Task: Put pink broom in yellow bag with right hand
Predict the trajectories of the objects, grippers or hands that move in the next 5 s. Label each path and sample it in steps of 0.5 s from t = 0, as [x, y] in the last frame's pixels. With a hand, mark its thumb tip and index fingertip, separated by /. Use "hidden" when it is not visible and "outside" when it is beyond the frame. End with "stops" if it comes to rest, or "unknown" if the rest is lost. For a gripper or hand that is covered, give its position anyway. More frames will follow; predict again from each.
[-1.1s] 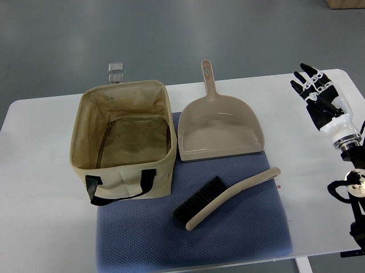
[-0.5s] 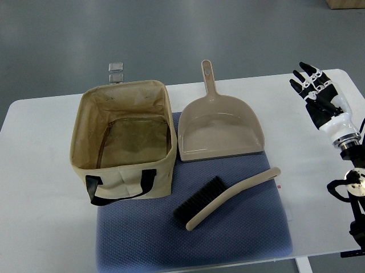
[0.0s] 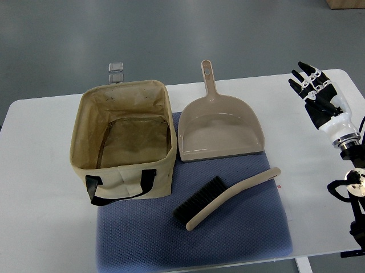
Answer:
pink hand broom with black bristles: [222, 198] [222, 198] [222, 198] [222, 198] [222, 198] [222, 198] [225, 183] [229, 160] [239, 112] [223, 68] [164, 93]
white and black robot hand: [307, 98]/[289, 80] [305, 94]/[288, 75] [254, 102]/[255, 82] [244, 163]/[227, 138] [249, 190]/[228, 173] [249, 191]/[231, 178] [252, 175]/[237, 166] [258, 149]/[245, 141] [270, 101]/[259, 93] [258, 54]/[247, 46] [203, 68]/[190, 57]

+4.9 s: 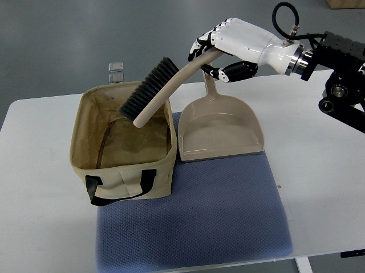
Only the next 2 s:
pink hand broom with black bristles: [167, 86] [151, 124] [148, 131] stops
white and black robot hand: [202, 67]/[189, 60] [208, 74]/[192, 47] [255, 48]/[256, 14] [277, 63]/[275, 35] [290, 90]/[278, 71]

